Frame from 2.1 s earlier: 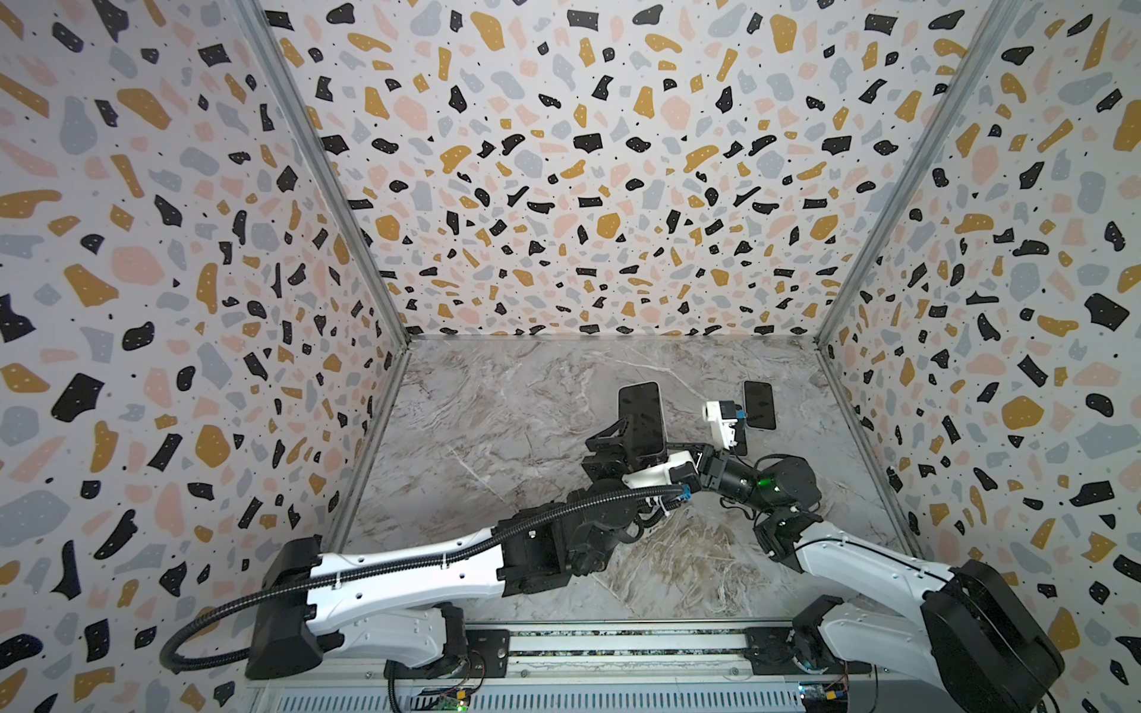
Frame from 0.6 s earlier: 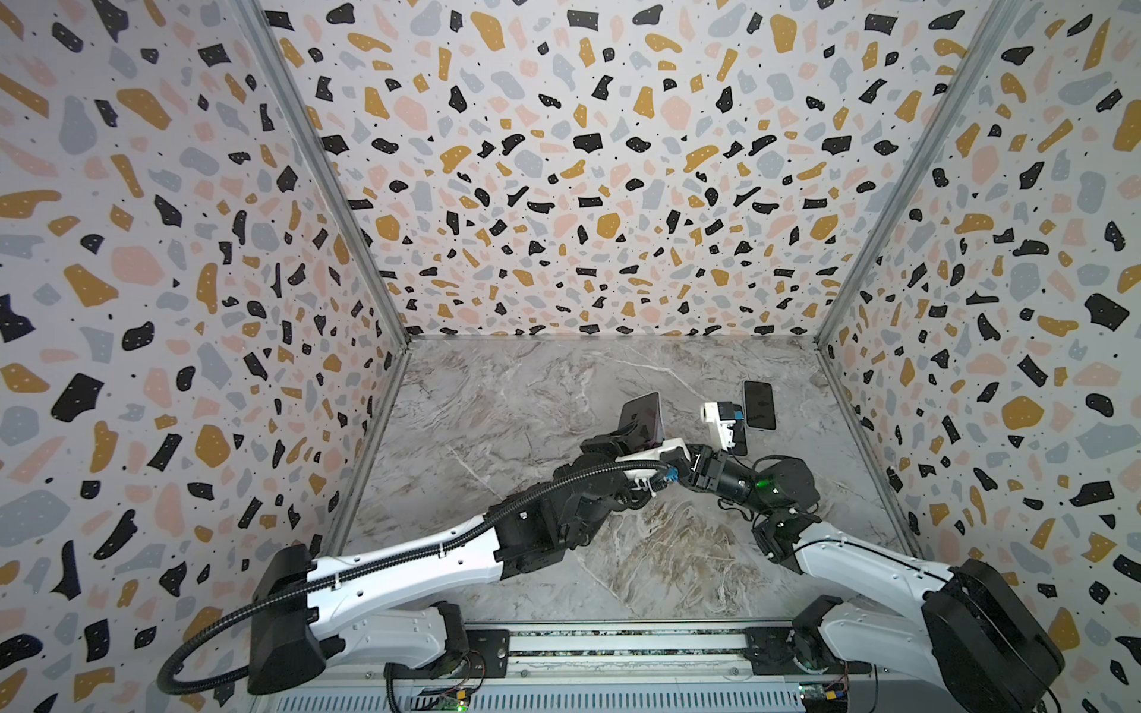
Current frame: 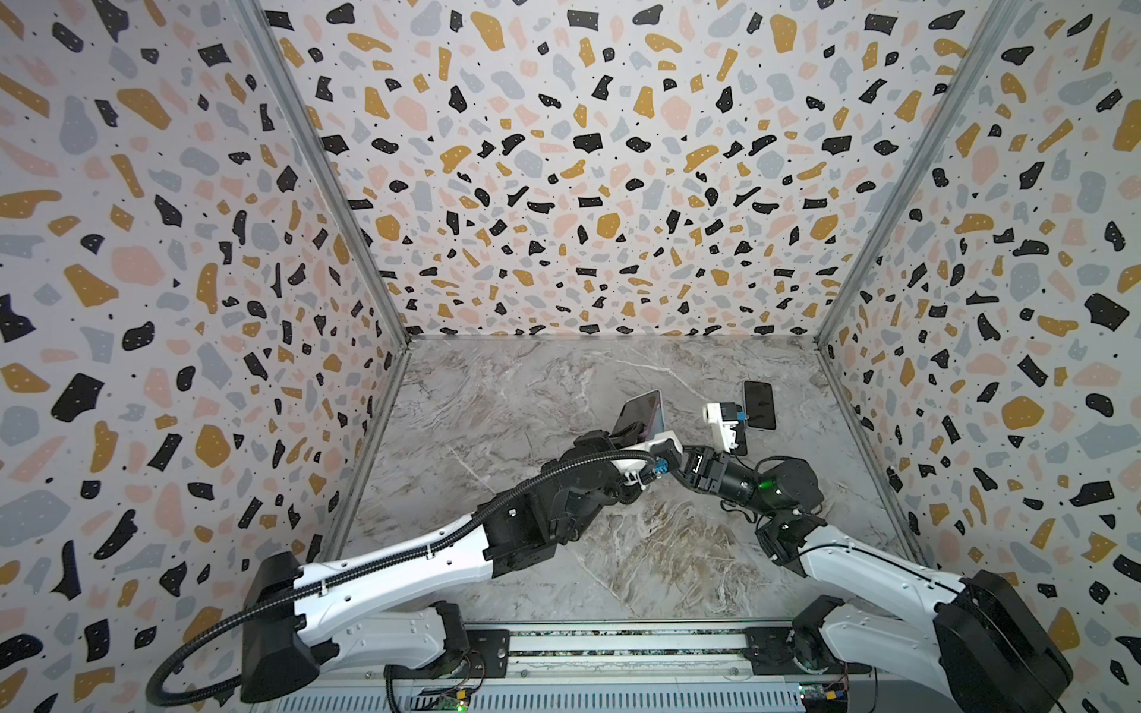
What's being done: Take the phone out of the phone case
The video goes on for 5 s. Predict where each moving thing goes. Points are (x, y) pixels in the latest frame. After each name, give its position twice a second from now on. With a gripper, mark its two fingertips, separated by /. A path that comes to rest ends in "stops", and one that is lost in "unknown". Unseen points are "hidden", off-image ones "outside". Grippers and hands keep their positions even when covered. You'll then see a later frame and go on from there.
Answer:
black phone: (635, 426) (624, 425) (607, 445) (591, 486) (593, 508) (599, 524) stops
light blue phone case: (645, 426) (645, 430) (644, 447) (645, 465) (644, 489) (642, 508) (639, 516) stops
robot's left gripper: (639, 423)/(642, 427) (624, 420)/(628, 425) (607, 447)/(611, 451) (595, 486)/(598, 490) (603, 509)/(604, 513) (609, 525)/(610, 529) (611, 532)/(611, 536) (612, 533)/(613, 537) (612, 537)/(612, 546) (609, 540)/(609, 560) (608, 521)/(612, 565)
robot's right gripper: (654, 450)/(653, 450) (657, 456)/(656, 456) (658, 473)/(658, 474) (661, 490)/(662, 491) (656, 508)/(657, 510) (655, 527)/(656, 529) (654, 538)/(656, 540) (652, 540)/(654, 542) stops

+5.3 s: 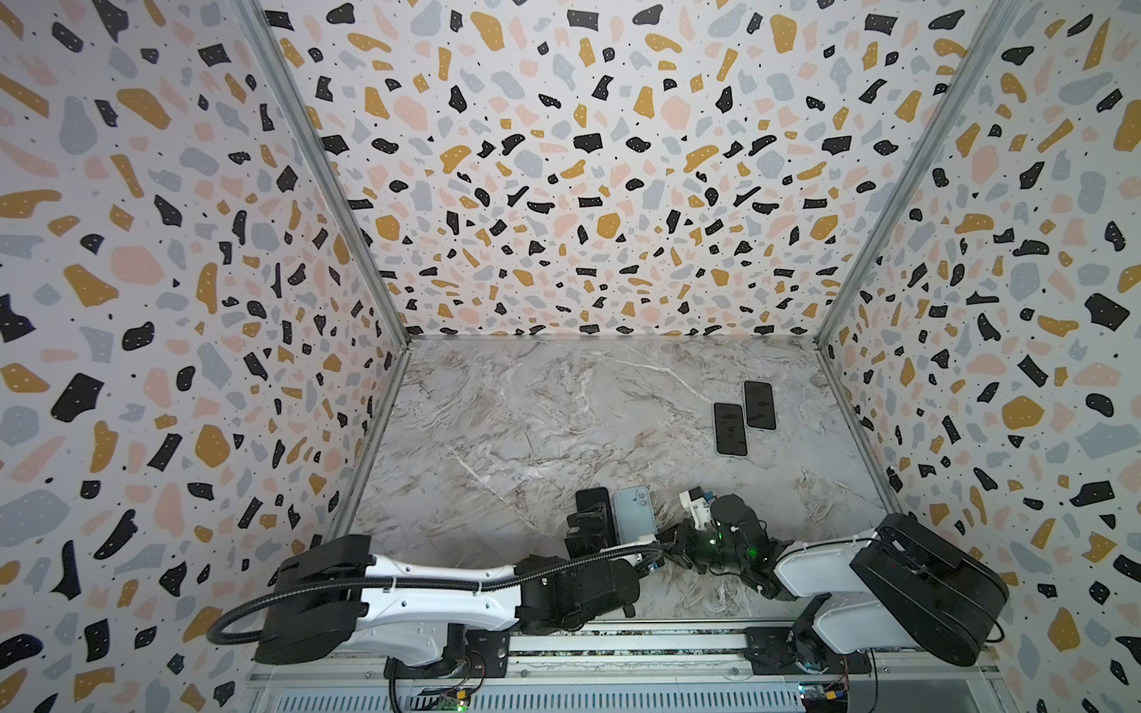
black phone: (594, 524) (592, 524) (575, 524) (569, 524) (563, 524) (556, 524) (548, 524) stops
light blue phone case: (633, 520) (625, 519) (608, 519) (599, 519) (596, 520) (594, 520) (585, 520) stops
robot's left gripper: (601, 505)/(616, 552) (543, 452)/(596, 473) (528, 451)/(585, 461) (517, 454)/(576, 463) (519, 453)/(577, 462) (517, 453)/(576, 461) (516, 452)/(575, 459) (515, 452)/(574, 459) (515, 452)/(574, 458) (511, 450)/(570, 454) (493, 447)/(551, 448)
robot's right gripper: (648, 543)/(650, 545) (638, 543)/(641, 545) (611, 541)/(614, 544) (612, 537)/(615, 539) (620, 542)/(623, 544) (602, 545)/(604, 547) (589, 545)/(594, 548) (579, 537)/(596, 548) (580, 542)/(604, 551) (593, 534)/(629, 535) (687, 462)/(733, 467)

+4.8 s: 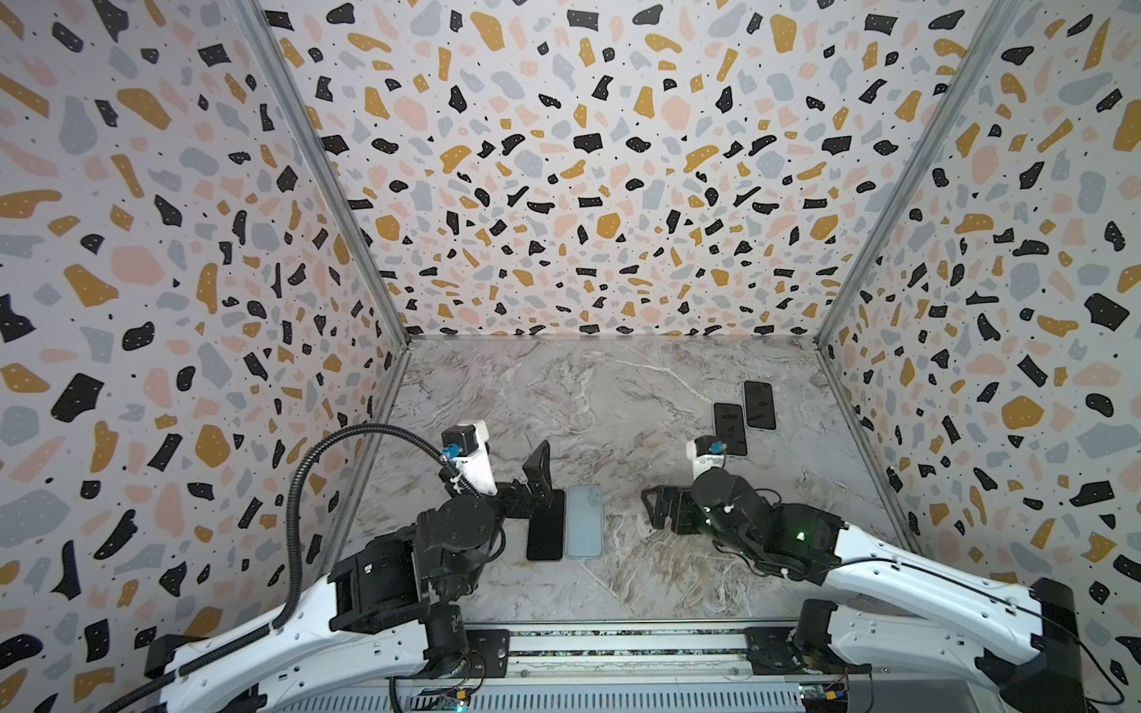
robot's left gripper: (491, 444)/(550, 445) (505, 450)/(563, 456) (509, 454)/(567, 463) (504, 460)/(561, 468) (501, 462)/(558, 469) (499, 462)/(557, 469) (499, 462)/(556, 469) (503, 462)/(559, 468) (541, 463)/(592, 466) (566, 456)/(608, 448) (578, 448)/(618, 440)
robot's right gripper: (643, 495)/(686, 495) (708, 438)/(755, 440) (710, 436)/(750, 434) (713, 435)/(751, 435) (711, 434)/(748, 434) (712, 437)/(748, 438) (713, 432)/(745, 434) (715, 430)/(744, 432) (714, 434)/(743, 436) (704, 439)/(720, 439) (699, 435)/(739, 435)

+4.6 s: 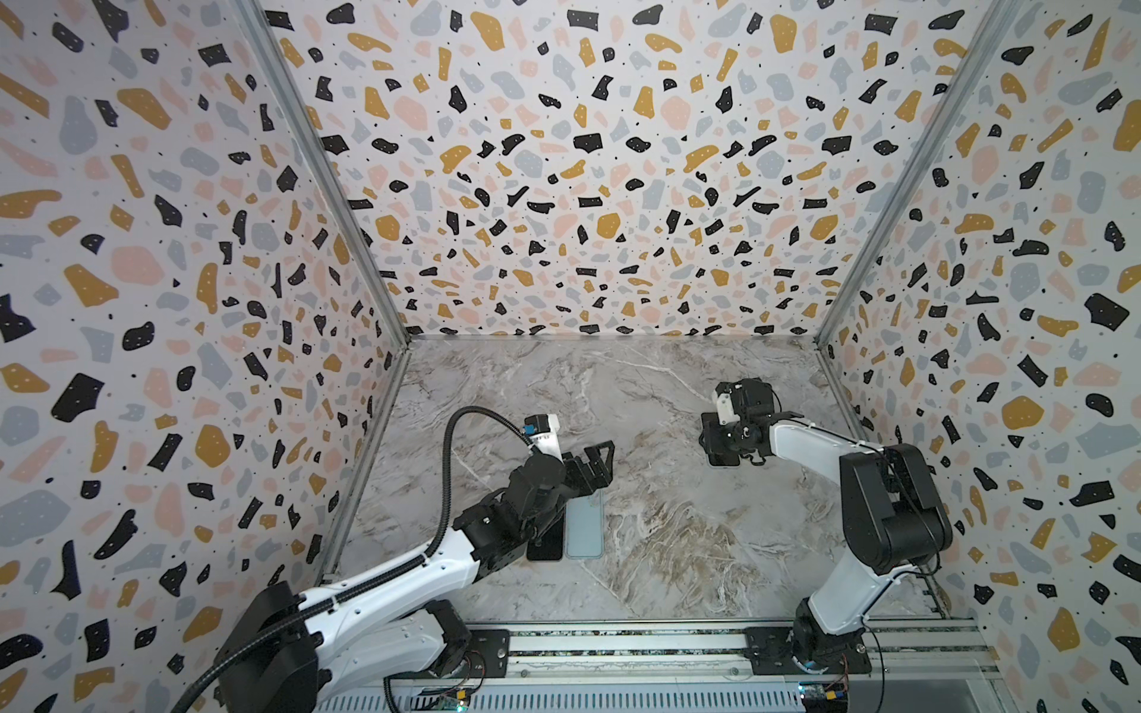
black phone in a white case: (720, 438) (720, 438) (720, 438) (720, 438) (719, 438) (718, 439) (712, 439) (688, 437) (669, 443) (661, 449) (659, 447)
robot's left gripper: (571, 455)/(611, 445) (577, 448)/(617, 440) (574, 447)/(614, 440) (571, 446)/(612, 439) (568, 445)/(610, 438) (582, 445)/(622, 438) (616, 445)/(649, 433) (635, 448)/(663, 432) (641, 446)/(662, 431) (646, 442)/(658, 433) (649, 440)/(652, 437)
robot's right gripper: (701, 440)/(718, 440) (701, 434)/(741, 434) (699, 445)/(739, 444) (699, 446)/(735, 445) (701, 442)/(730, 441) (701, 442)/(730, 441) (697, 442)/(726, 442) (672, 439)/(699, 435) (654, 451)/(679, 442) (646, 458)/(670, 447) (646, 458)/(670, 446)

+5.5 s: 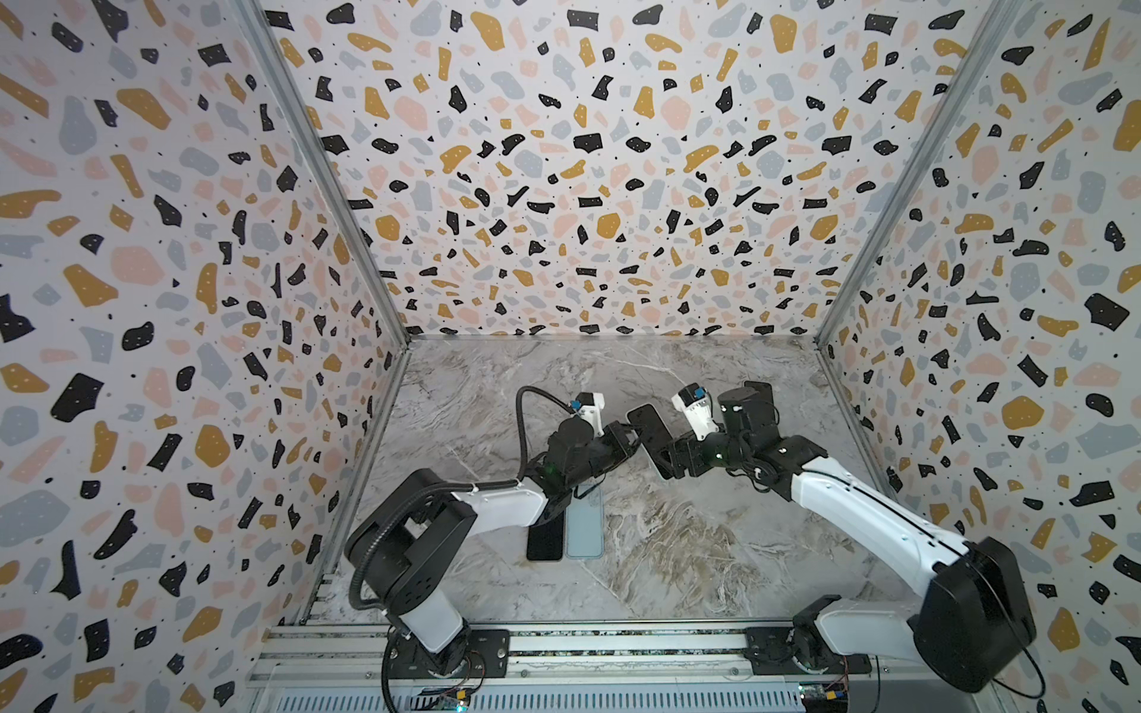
black phone in a white case: (656, 440) (613, 389) (593, 370) (587, 371) (584, 375) (585, 378) (588, 378) (590, 379) (603, 381) (613, 385) (617, 394)
robot's left gripper: (643, 431)/(646, 429) (593, 378)/(595, 376) (572, 361)/(572, 360) (566, 365)/(566, 365) (563, 370)/(563, 370) (565, 372)/(565, 371) (567, 373)/(567, 372) (570, 375)/(570, 374) (581, 374)/(581, 372) (595, 377)/(596, 375) (601, 383)/(601, 381)
robot's right gripper: (652, 454)/(680, 441) (671, 442)/(698, 429) (664, 462)/(669, 439) (638, 465)/(638, 441) (620, 443)/(618, 425) (610, 437)/(608, 425) (608, 432)/(607, 425) (605, 428)/(604, 425) (610, 435)/(610, 430) (618, 441)/(618, 435) (617, 448)/(619, 442)

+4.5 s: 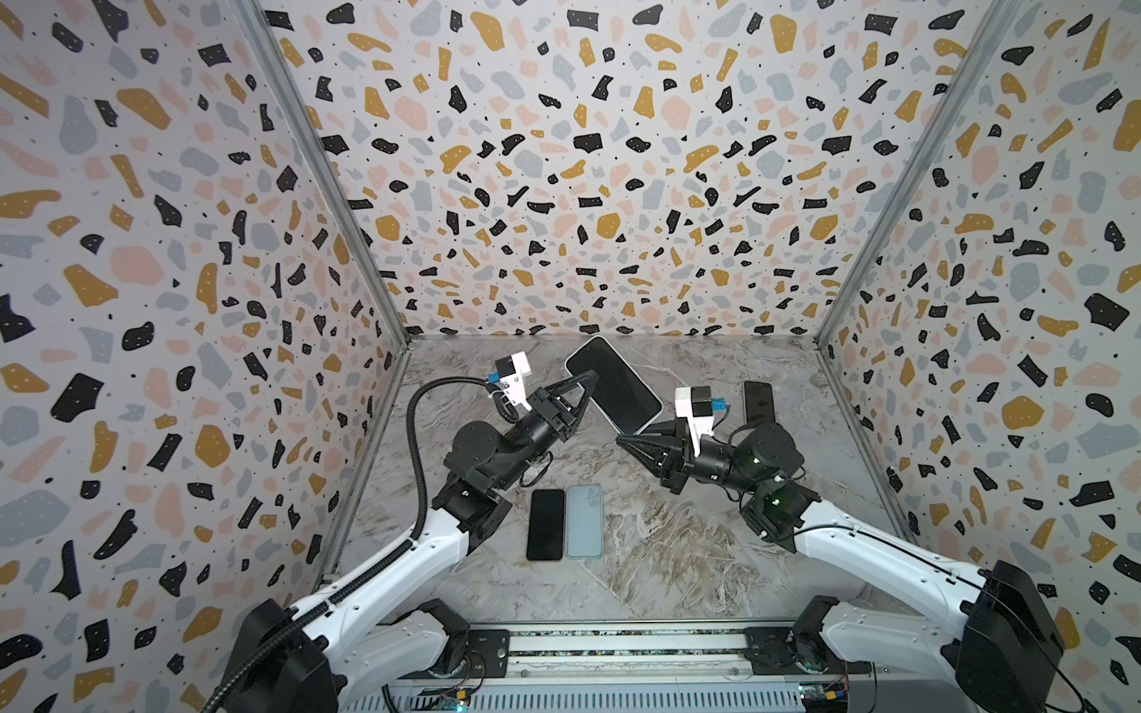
black phone in a white case: (613, 385) (617, 394) (618, 397) (622, 404) (628, 401) (633, 402) (636, 406) stops
robot's left gripper: (595, 377)/(596, 375) (601, 383)/(601, 381) (603, 387)/(604, 384) (604, 388)/(605, 387) (612, 384)/(612, 384) (619, 388)/(619, 387) (620, 389)/(620, 389) (623, 393)/(623, 393) (634, 391)/(634, 391) stops
robot's right gripper: (618, 441)/(618, 435) (617, 448)/(619, 442) (622, 451)/(626, 439) (656, 477)/(670, 444) (686, 453)/(683, 435) (673, 447)/(668, 435) (670, 442)/(668, 438) (668, 454)/(667, 450) (663, 467)/(662, 461) (658, 464)/(658, 462) (675, 483)/(672, 460)

